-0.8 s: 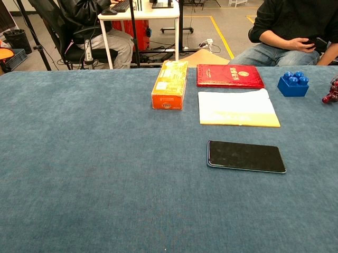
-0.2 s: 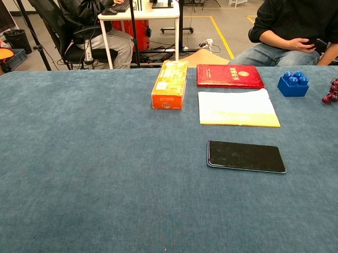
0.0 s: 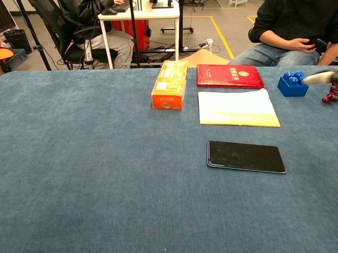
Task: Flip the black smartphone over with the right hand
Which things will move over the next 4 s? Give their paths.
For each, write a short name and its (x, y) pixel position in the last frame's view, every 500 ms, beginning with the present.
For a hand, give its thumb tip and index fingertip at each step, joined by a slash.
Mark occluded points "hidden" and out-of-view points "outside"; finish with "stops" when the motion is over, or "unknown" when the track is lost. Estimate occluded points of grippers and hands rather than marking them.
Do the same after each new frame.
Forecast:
black smartphone with light blue back: (245, 157) (245, 157) (245, 157) (244, 156) (245, 154) (243, 159) (241, 173) (242, 157) (242, 157)
robot hand: (337, 125)/(302, 82) (250, 157)/(214, 112) (247, 175)/(212, 133) (252, 173)/(219, 135) (254, 170)/(225, 138) (254, 173)/(229, 149) (254, 180)/(231, 162) (270, 122)/(249, 122) (276, 88)/(256, 72)

